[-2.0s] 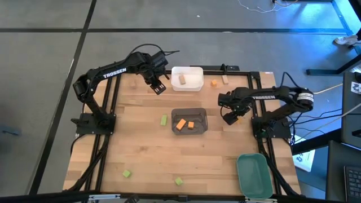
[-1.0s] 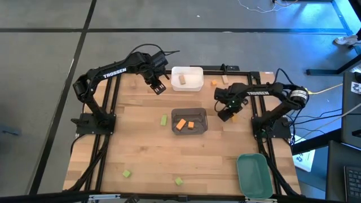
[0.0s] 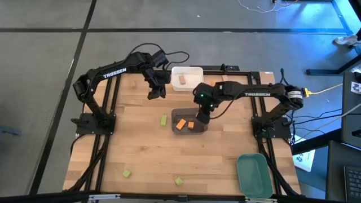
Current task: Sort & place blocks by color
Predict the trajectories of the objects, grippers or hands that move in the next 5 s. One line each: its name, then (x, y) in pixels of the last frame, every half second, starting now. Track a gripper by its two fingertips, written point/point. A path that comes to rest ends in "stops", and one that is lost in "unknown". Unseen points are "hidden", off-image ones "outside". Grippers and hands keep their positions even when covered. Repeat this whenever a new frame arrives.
robot's left gripper: (166, 95)/(165, 97) (166, 95)/(165, 97) (164, 92)/(164, 95) (161, 87)/(162, 90) (155, 73)/(156, 75) (155, 85)/(157, 87) (158, 106)/(160, 108) (158, 115)/(161, 116) (158, 114)/(161, 116) (158, 117)/(161, 118) (155, 122)/(157, 124)
robot's right gripper: (198, 116)/(199, 112) (196, 121)/(197, 117) (194, 121)/(196, 116) (191, 116)/(193, 111) (199, 100)/(202, 94) (215, 95)/(217, 89) (223, 108)/(223, 101) (223, 112)/(224, 106) stops

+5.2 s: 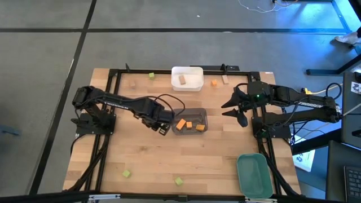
robot's left gripper: (153, 125)/(155, 126) (145, 131)/(151, 136) (137, 145)/(144, 153) (127, 165)/(135, 171) (122, 170)/(131, 176) (123, 171)/(131, 176) (124, 170)/(132, 175) (125, 170)/(131, 174) (135, 167)/(138, 169) (158, 144)/(160, 147) (176, 127)/(177, 130)

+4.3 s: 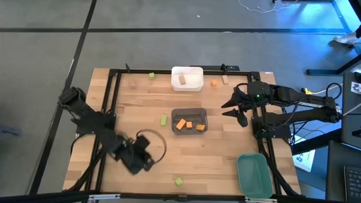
green cube: hidden hidden (183, 113) (186, 105) (189, 98) (189, 96) (189, 95) (189, 94) (189, 95) (190, 98) (191, 98)
robot's left gripper: (149, 153)/(152, 156) (169, 134)/(170, 137) (182, 119)/(182, 122) (190, 100)/(190, 102) (191, 96)/(191, 99) (191, 95)/(191, 98) (190, 93)/(191, 95) (191, 93)/(191, 96) (191, 98)/(192, 100) stops
robot's right gripper: (222, 114)/(221, 108) (222, 114)/(221, 107) (218, 110)/(217, 103) (204, 101)/(203, 92) (196, 100)/(196, 92) (195, 103)/(195, 93) (192, 105)/(192, 94) (191, 102)/(191, 92) (190, 103)/(190, 93) (190, 102)/(191, 92) (188, 103)/(188, 95)

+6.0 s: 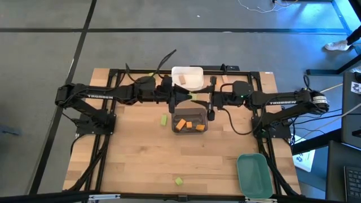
green cube: (193, 96) (212, 94) (232, 103) (246, 127) hidden hidden hidden hidden hidden hidden (244, 167)
robot's left gripper: (190, 97)/(191, 101) (188, 98)/(189, 103) (188, 98)/(188, 103) (187, 102)/(187, 108) (186, 104)/(186, 110) (185, 105)/(185, 111) (185, 106)/(184, 112) (185, 105)/(184, 111) (185, 104)/(184, 110) (183, 105)/(183, 111) (172, 100)/(173, 105)
robot's right gripper: (192, 98)/(192, 91) (214, 93)/(215, 87) (231, 107)/(231, 101) (242, 134)/(242, 129) (256, 161)/(256, 156) (253, 167)/(254, 161) (254, 169)/(255, 163) (252, 172)/(252, 167) (248, 172)/(248, 167) (246, 171)/(245, 165) (236, 167)/(237, 161)

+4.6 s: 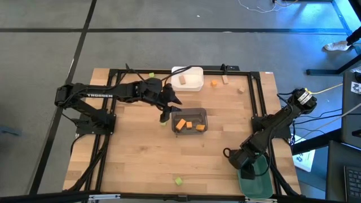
robot's left gripper: (182, 104)/(182, 110) (166, 98)/(168, 102) (153, 96)/(157, 99) stops
robot's right gripper: (246, 171)/(246, 165) (233, 159)/(234, 153) (227, 126)/(230, 119) (224, 96)/(229, 92) (218, 79)/(223, 77) (211, 82)/(216, 80) (212, 82)/(216, 80) (212, 82)/(216, 80) (211, 84)/(217, 82) (211, 84)/(216, 81) (209, 83)/(213, 79)

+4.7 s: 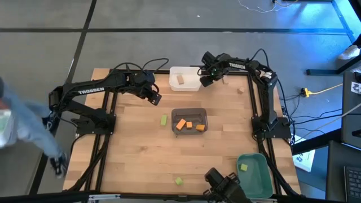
robot's left gripper: (153, 94)/(157, 97) (153, 94)/(157, 97) (153, 94)/(157, 97) (153, 95)/(157, 98) (153, 95)/(157, 98) (152, 96)/(156, 99) (152, 96)/(156, 99) (152, 97)/(156, 101) (152, 97)/(156, 101) (153, 102)/(157, 104) (152, 103)/(157, 106)
robot's right gripper: (210, 83)/(215, 80) (208, 82)/(212, 79) (209, 82)/(212, 79) (211, 84)/(213, 81) (202, 103)/(203, 99) (201, 122)/(201, 118) (201, 122)/(202, 117) (202, 123)/(203, 118) (199, 123)/(200, 117) (198, 120)/(199, 112) (199, 111)/(199, 102)

